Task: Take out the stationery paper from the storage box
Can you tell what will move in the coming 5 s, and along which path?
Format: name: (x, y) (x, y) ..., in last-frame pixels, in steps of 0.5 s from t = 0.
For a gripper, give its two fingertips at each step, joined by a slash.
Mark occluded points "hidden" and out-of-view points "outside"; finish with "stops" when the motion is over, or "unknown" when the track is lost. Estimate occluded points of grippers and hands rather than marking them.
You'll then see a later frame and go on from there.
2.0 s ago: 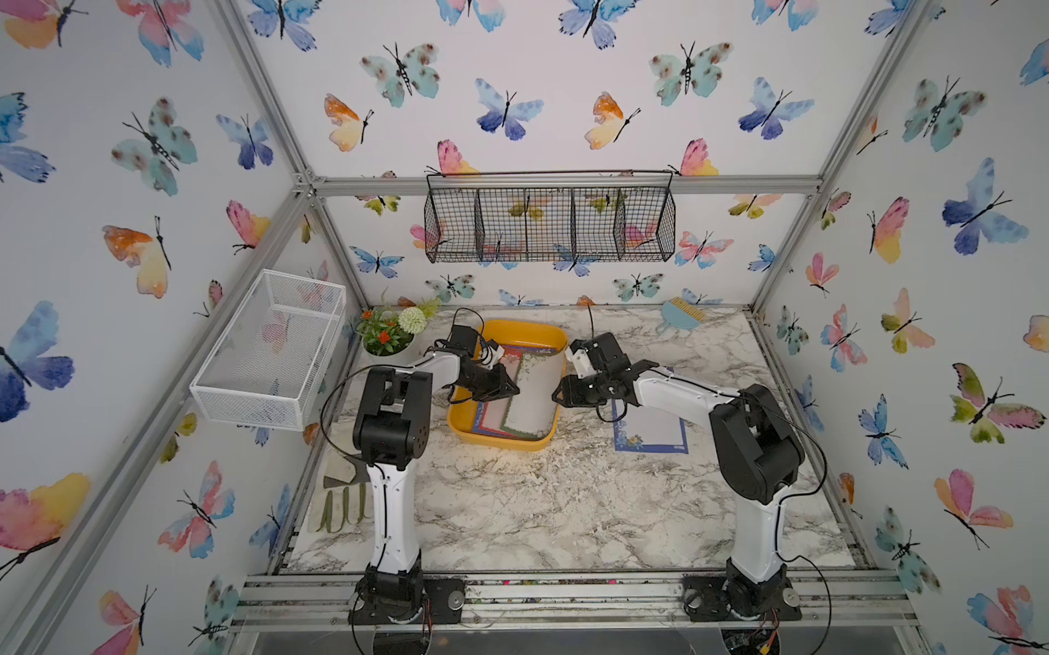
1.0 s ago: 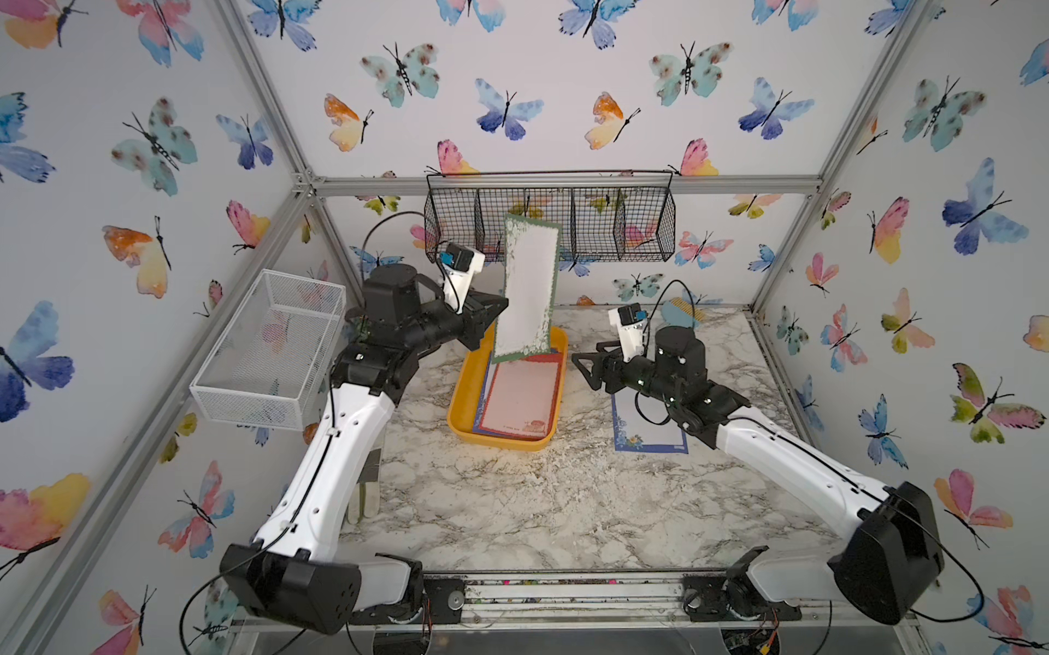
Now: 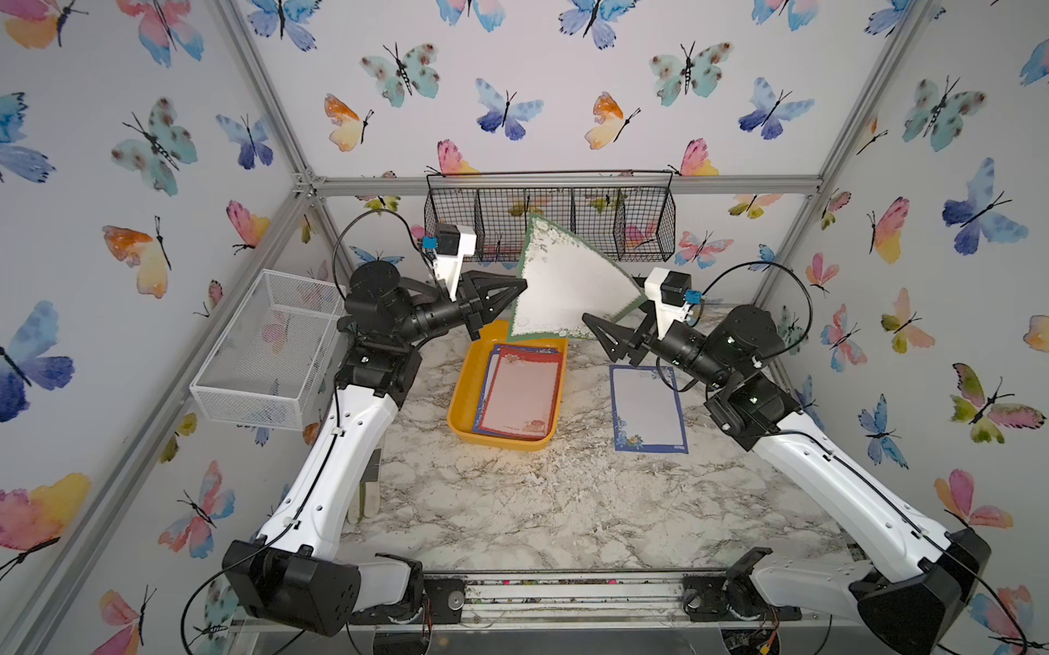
green-bordered stationery paper: (570, 282) (570, 295) (591, 318) (611, 342) (630, 371) (638, 396) (644, 405) (647, 409) stops
robot's left gripper: (523, 280)/(523, 281) (527, 283)/(527, 284) (521, 289)/(523, 294) (500, 299)/(516, 311) (488, 309)/(509, 318) (486, 311)/(507, 319) (484, 311)/(506, 318) stops
robot's right gripper: (584, 315)/(610, 279) (588, 305)/(605, 282) (597, 295)/(598, 294) (607, 311)/(607, 310) (641, 373)/(642, 373) (643, 392)/(644, 393) (653, 398)/(654, 398) (659, 403)/(660, 403) (661, 404)/(663, 405) (664, 406)/(676, 408) (675, 403)/(692, 404)

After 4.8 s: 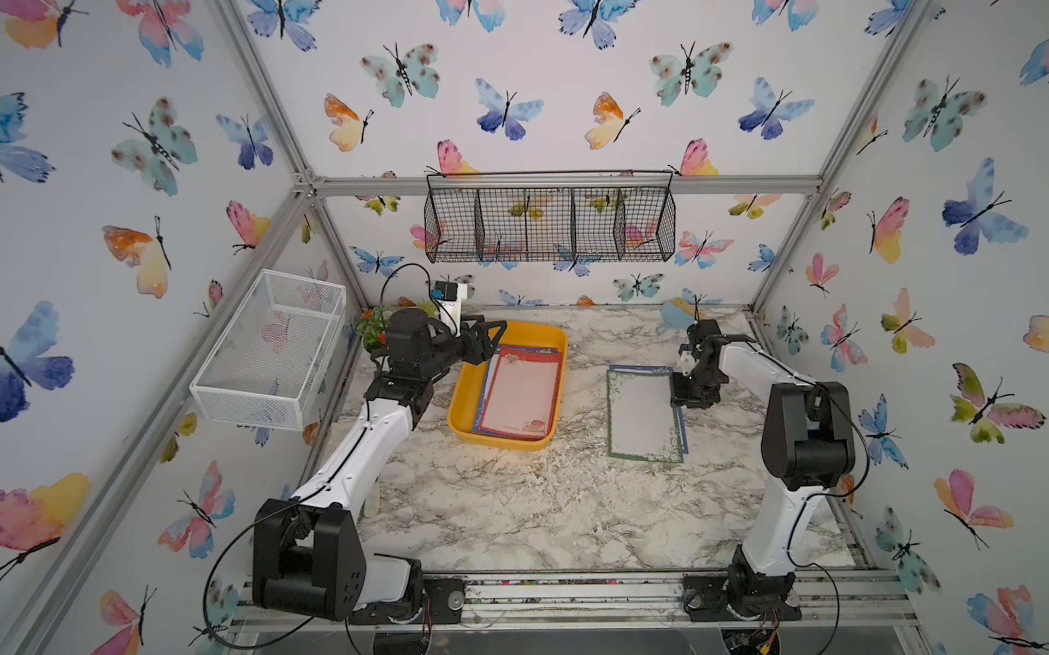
robot's left gripper: (484, 318)/(505, 323) (483, 317)/(505, 321) (482, 330)/(503, 332) (490, 362)/(508, 361) (489, 382)/(506, 380) (494, 383)/(502, 383) (500, 383)/(501, 383) (502, 375)/(508, 374) (506, 375)/(517, 372) (527, 382)/(540, 381) (501, 369)/(521, 368)
robot's right gripper: (672, 405)/(688, 406) (677, 401)/(694, 402) (625, 376)/(640, 376) (570, 382)/(582, 383) (562, 390)/(573, 391) (556, 382)/(566, 383) stops

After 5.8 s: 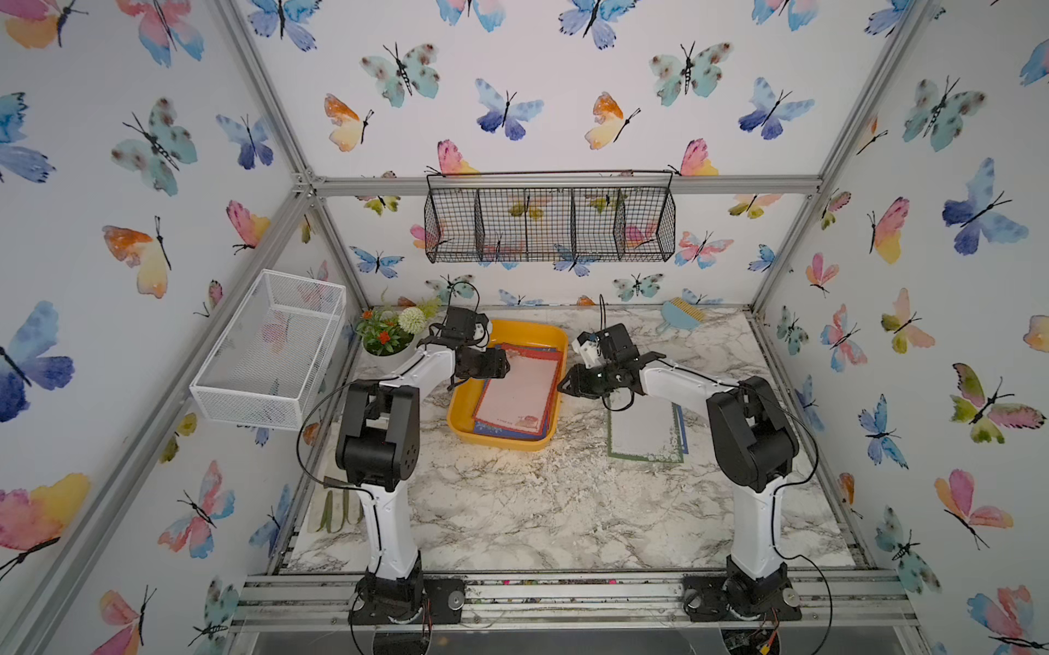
robot's left gripper: (485, 369)/(509, 368) (489, 381)/(511, 380) (492, 382)/(512, 380) (492, 379)/(515, 378) (493, 380)/(514, 379) (494, 382)/(515, 381) (501, 382)/(519, 380) (504, 377)/(519, 373) (499, 378)/(512, 371) (490, 376)/(506, 371) (486, 376)/(504, 371)

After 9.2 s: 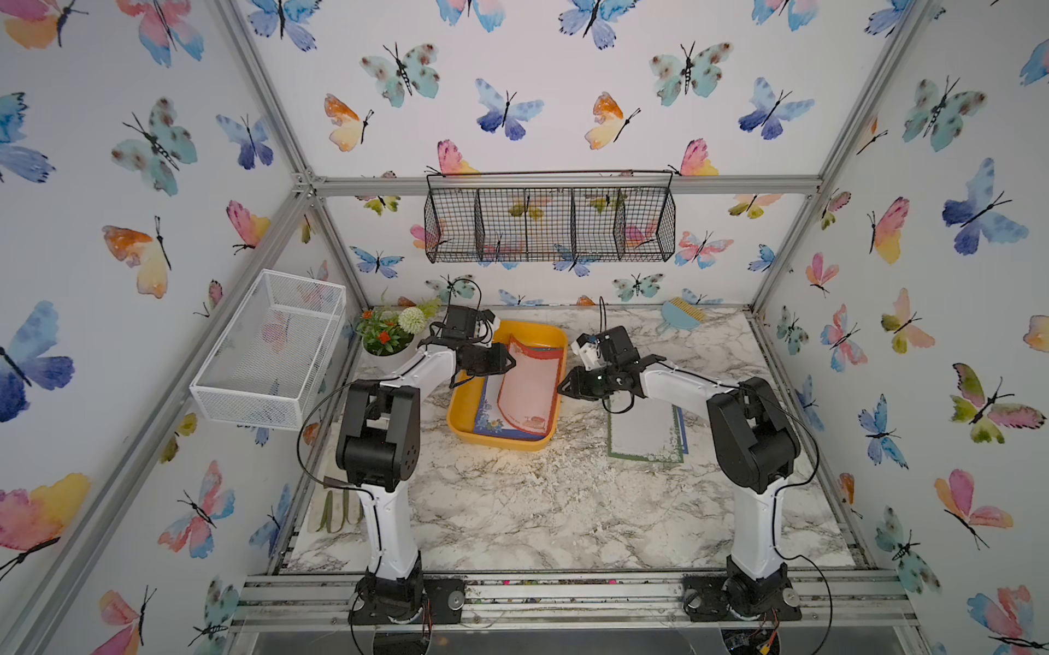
robot's left gripper: (507, 364)/(516, 363) (514, 377)/(526, 375) (506, 379)/(521, 379) (513, 384)/(528, 385) (516, 379)/(538, 383) (522, 373)/(546, 381) (525, 372)/(541, 376) (511, 378)/(522, 377) (504, 380)/(521, 378) (483, 372)/(503, 373) (484, 380)/(498, 380)

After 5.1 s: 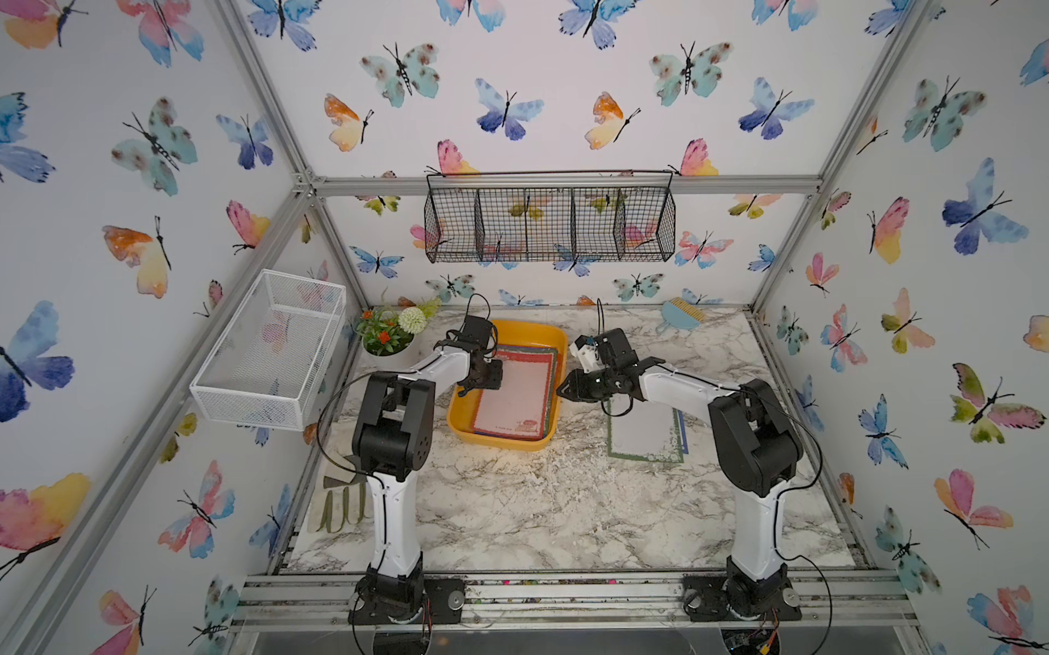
robot's left gripper: (482, 381)/(499, 381) (483, 381)/(492, 381) (486, 375)/(488, 375) (478, 368)/(496, 367) (485, 378)/(495, 377) (489, 380)/(494, 379) (496, 383)/(501, 381) (506, 379)/(509, 378) (508, 387)/(514, 384) (513, 387)/(514, 387) (499, 343)/(500, 343)
robot's right gripper: (557, 393)/(565, 394) (557, 393)/(565, 393) (557, 393)/(565, 393) (557, 393)/(565, 393) (558, 393)/(565, 394) (558, 393)/(565, 394) (558, 394)/(565, 395) (558, 394)/(565, 395) (558, 394)/(565, 395) (559, 394)/(566, 394) (567, 374)/(576, 374)

